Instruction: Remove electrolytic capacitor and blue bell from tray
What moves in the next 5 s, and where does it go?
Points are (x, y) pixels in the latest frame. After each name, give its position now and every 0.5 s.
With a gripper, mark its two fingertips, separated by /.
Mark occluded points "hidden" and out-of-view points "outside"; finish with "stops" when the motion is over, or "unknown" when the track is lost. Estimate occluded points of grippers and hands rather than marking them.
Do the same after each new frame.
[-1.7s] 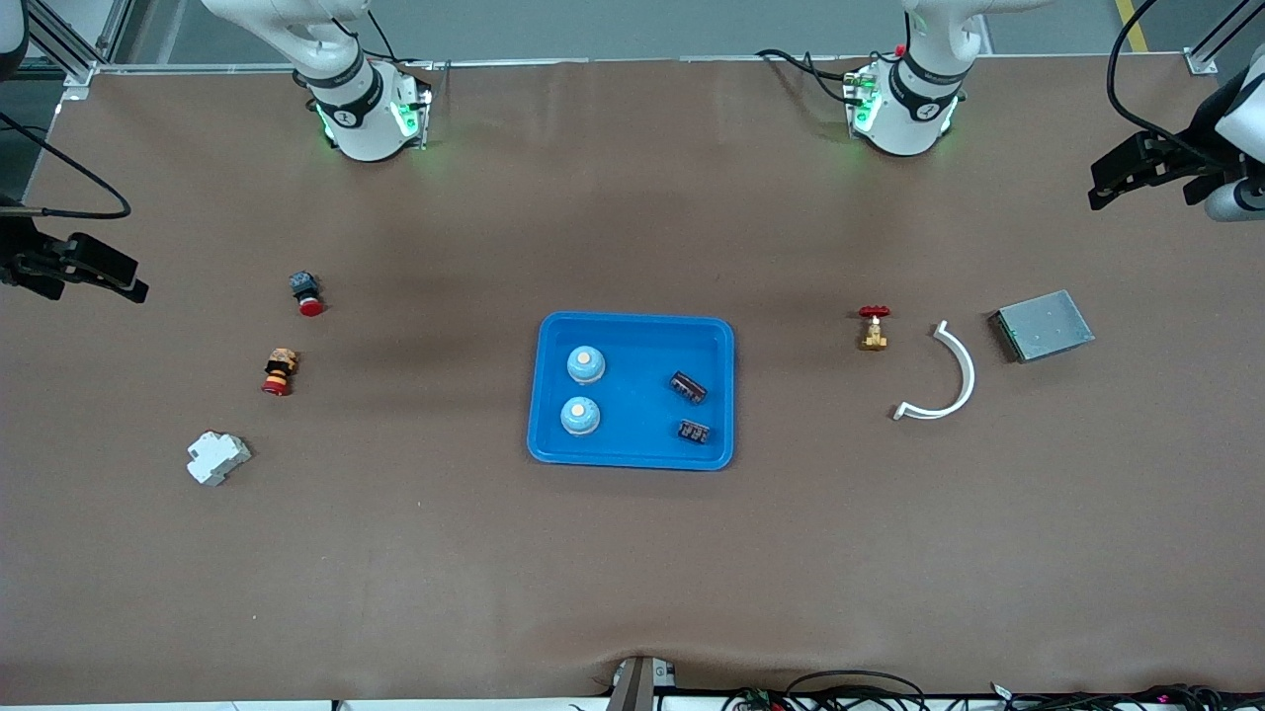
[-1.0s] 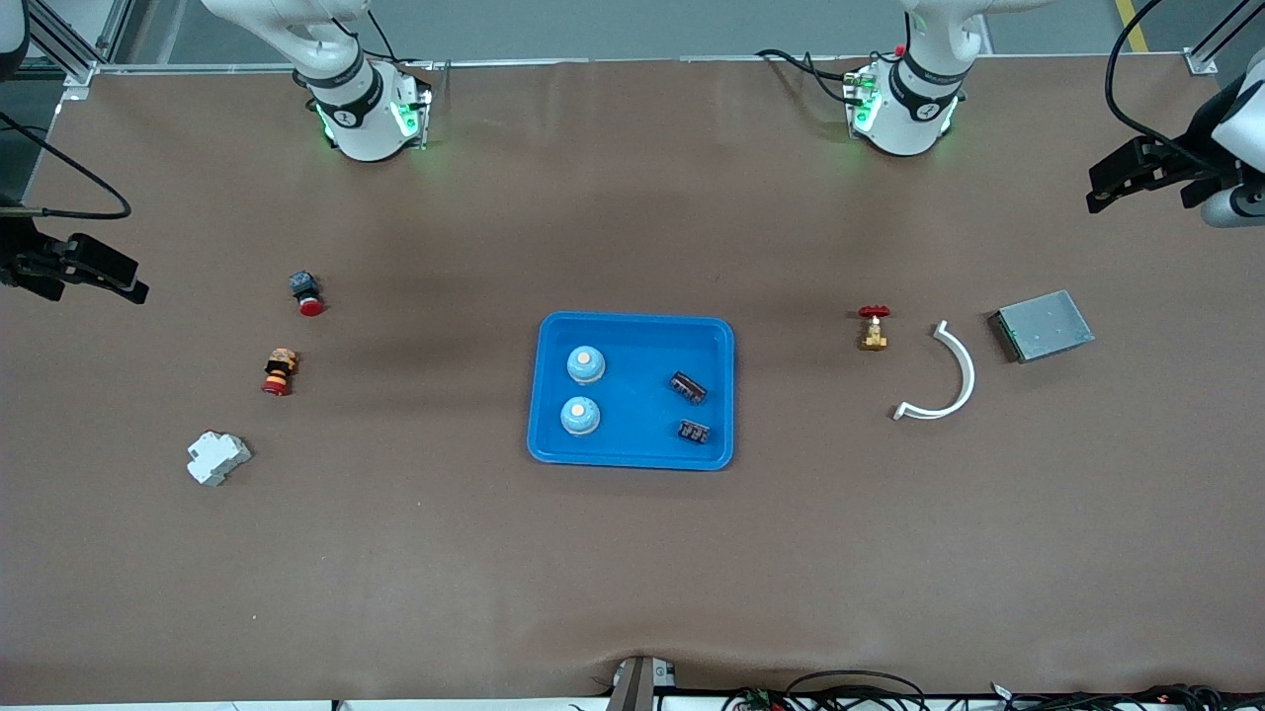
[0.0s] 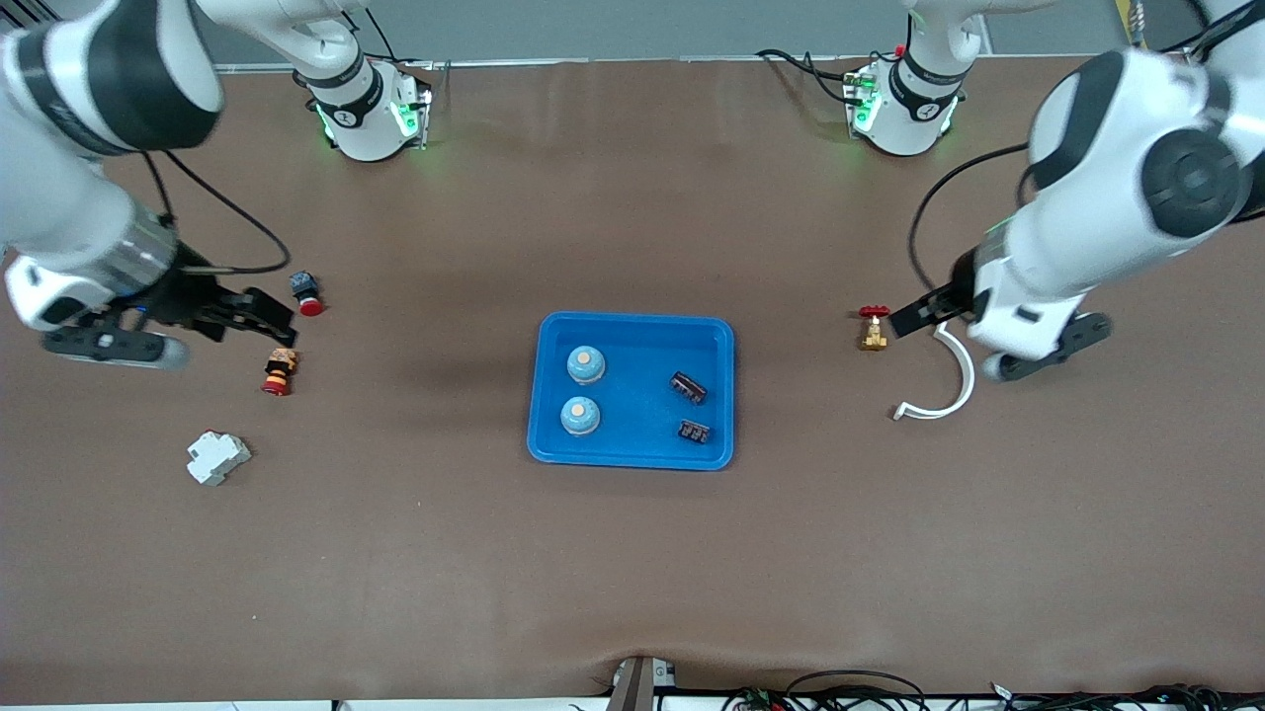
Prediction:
light blue bell: (585, 363) (585, 363) (585, 363) (585, 363) (585, 363) (585, 363) (585, 363) (586, 364) (588, 366) (558, 378) (487, 401)
longer black capacitor: (688, 387) (688, 387) (688, 387) (688, 387) (688, 387) (688, 387) (688, 388) (691, 390) (698, 393) (750, 396) (861, 397)
robot's left gripper: (897, 327)/(957, 299) (830, 357)/(882, 322) (801, 370)/(850, 333) (771, 385)/(812, 347) (728, 392)/(757, 353) (697, 395)/(714, 361) (683, 395)/(696, 364) (680, 393)/(687, 374) (681, 400)/(687, 386) (748, 395)/(756, 380) (865, 393)/(875, 378)
robot's right gripper: (226, 335)/(292, 341) (378, 333)/(438, 346) (511, 339)/(564, 356) (539, 347)/(588, 365) (554, 354)/(601, 371) (560, 358)/(607, 375) (560, 360)/(607, 377) (567, 358)/(612, 373) (575, 364)/(607, 374) (564, 367)/(600, 377) (472, 401)/(513, 402)

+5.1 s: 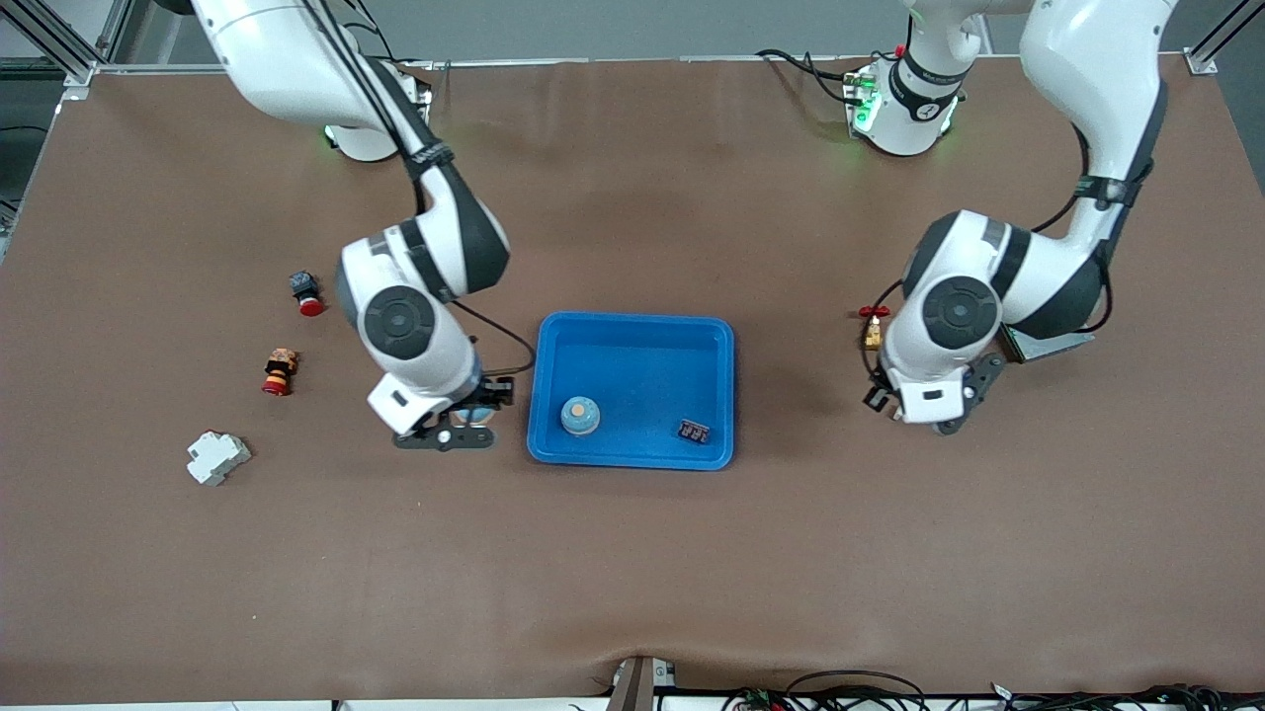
light blue bell: (476, 405) (406, 392) (357, 384) (339, 382) (336, 379) (350, 381) (354, 383) hidden hidden hidden (358, 377)
longer black capacitor: (878, 397) (904, 379) (919, 368) (920, 365) (921, 363) hidden hidden hidden (921, 363) stops
robot's left gripper: (879, 389)/(889, 375) (921, 359)/(932, 346) (918, 359)/(930, 347) (910, 371)/(925, 355) (899, 389)/(935, 351) (865, 401)/(899, 355) (775, 426)/(797, 375) (716, 442)/(727, 398) (685, 441)/(693, 405) stops
robot's right gripper: (458, 404)/(499, 403) (367, 397)/(407, 389) (342, 388)/(379, 378) (305, 391)/(341, 379) (318, 385)/(352, 374) (334, 387)/(366, 374) (326, 394)/(371, 375) (351, 385)/(397, 375) (412, 376)/(461, 377) (474, 370)/(525, 380) (518, 385)/(568, 399)

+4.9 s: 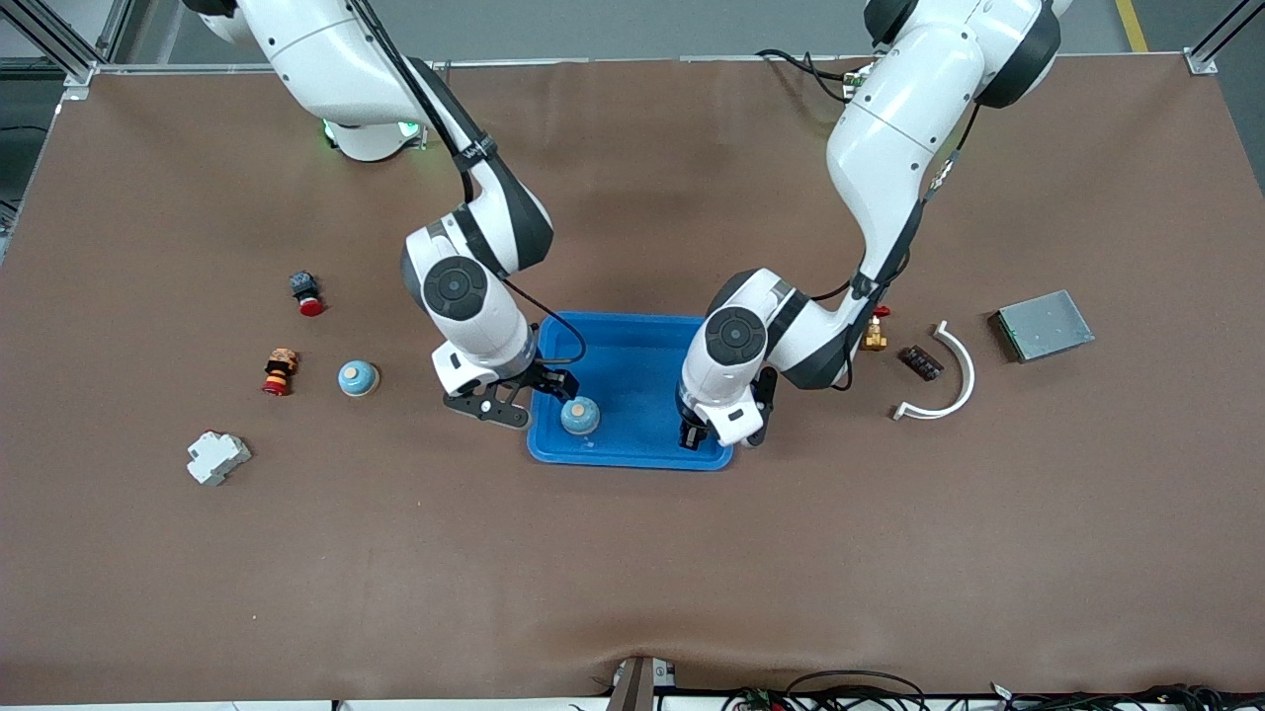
light blue bell: (579, 415) (579, 415) (579, 415) (579, 415) (579, 415) (579, 415) hidden hidden (387, 450) (372, 446) (357, 442)
shorter black capacitor: (694, 431) (762, 430) (831, 429) (896, 429) (941, 429) (980, 429) stops
robot's left gripper: (685, 438)/(691, 411) (691, 434)/(697, 416) (775, 428)/(785, 410) (911, 416)/(925, 401) (963, 417)/(977, 404) (980, 425)/(995, 414) (975, 437)/(1001, 417) (982, 449)/(1029, 417) (1040, 425)/(1100, 394) (1105, 343)/(1180, 316) (1146, 257)/(1241, 243)
robot's right gripper: (513, 383)/(563, 396) (541, 397)/(591, 412) (548, 401)/(597, 417) (556, 403)/(603, 421) (562, 409)/(602, 424) (567, 408)/(601, 420) (558, 386)/(594, 399) (451, 430)/(493, 431) (360, 455)/(400, 447) (317, 457)/(355, 446) (317, 448)/(354, 438)

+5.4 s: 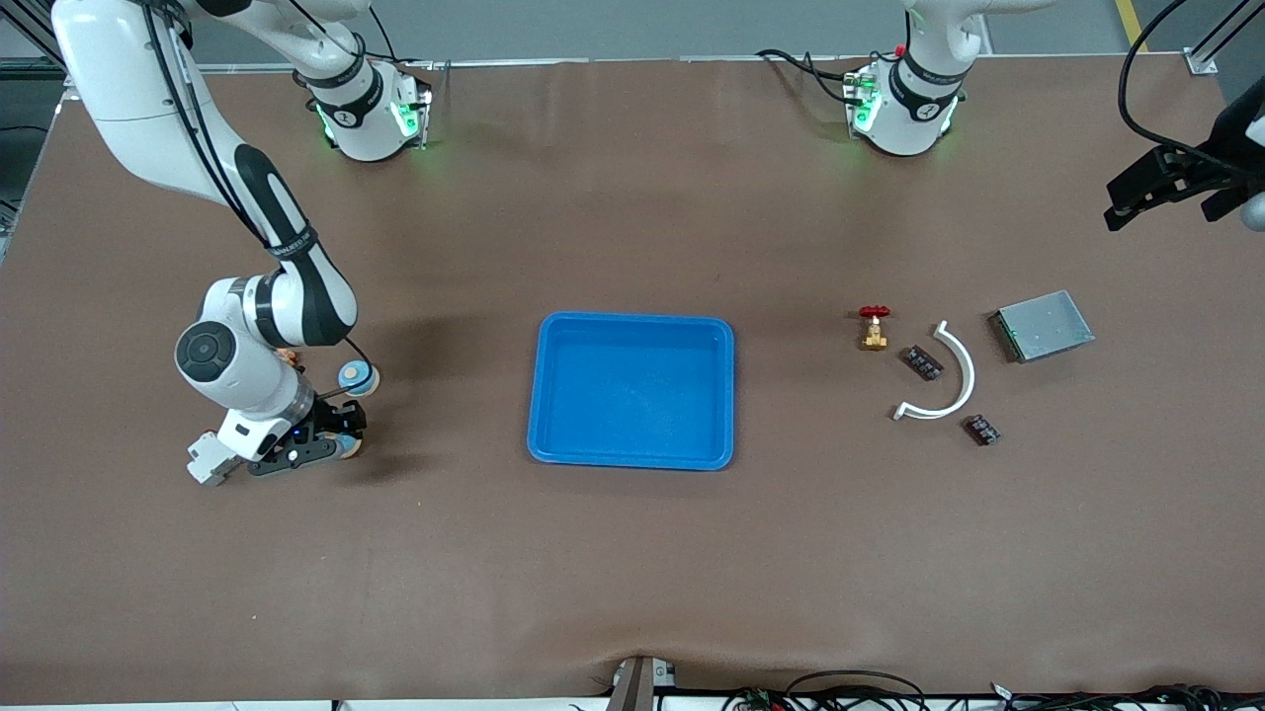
robot's left gripper: (1112, 225)/(1201, 215) (1101, 225)/(1190, 216) (1094, 219)/(1182, 211) (1092, 218)/(1179, 210) (1088, 218)/(1174, 210) (1087, 218)/(1174, 210) (1087, 218)/(1174, 210) stops
robot's right gripper: (321, 445)/(357, 435) (322, 445)/(358, 435) (324, 444)/(360, 434) (321, 445)/(362, 433) (314, 447)/(365, 432) (286, 436)/(341, 420) (251, 408)/(312, 397) (203, 392)/(270, 389) (150, 366)/(223, 365) (105, 328)/(183, 324) (69, 301)/(151, 297)

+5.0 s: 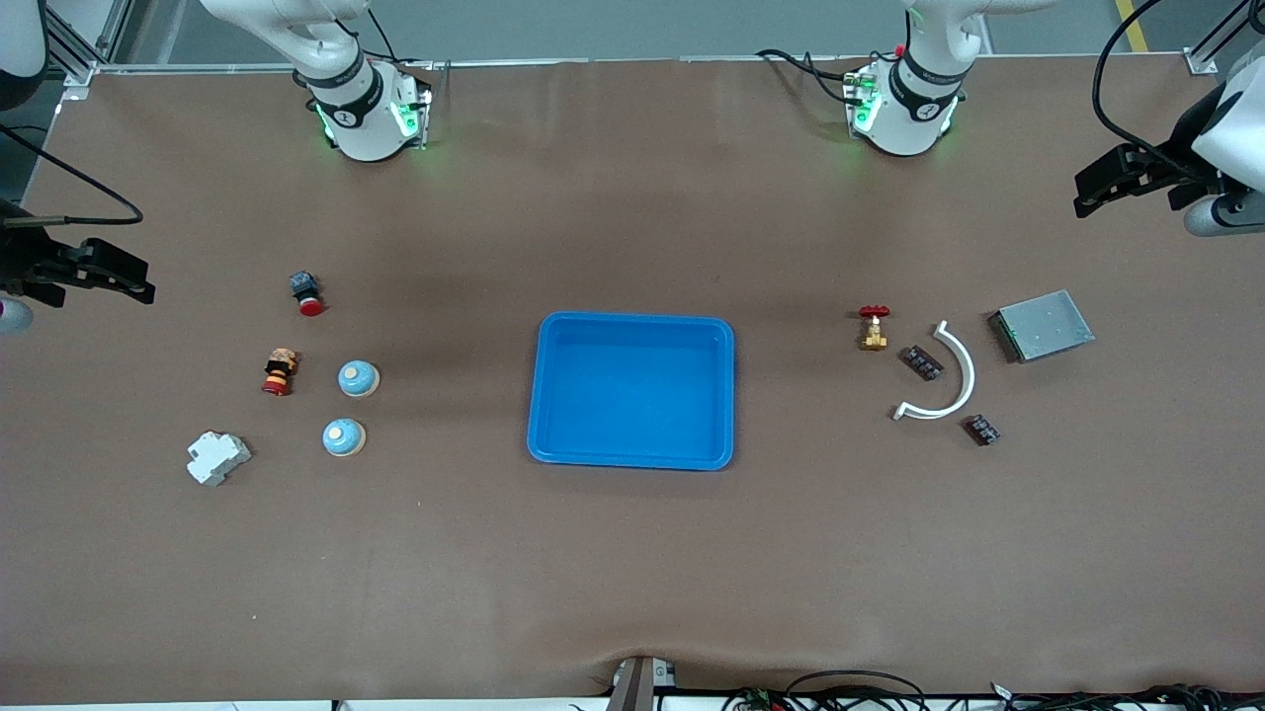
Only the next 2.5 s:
robot's right gripper: (69, 301)/(151, 297) (45, 280)/(129, 278) (36, 270)/(122, 268) (22, 282)/(111, 280) (23, 282)/(112, 280) (44, 278)/(126, 278)

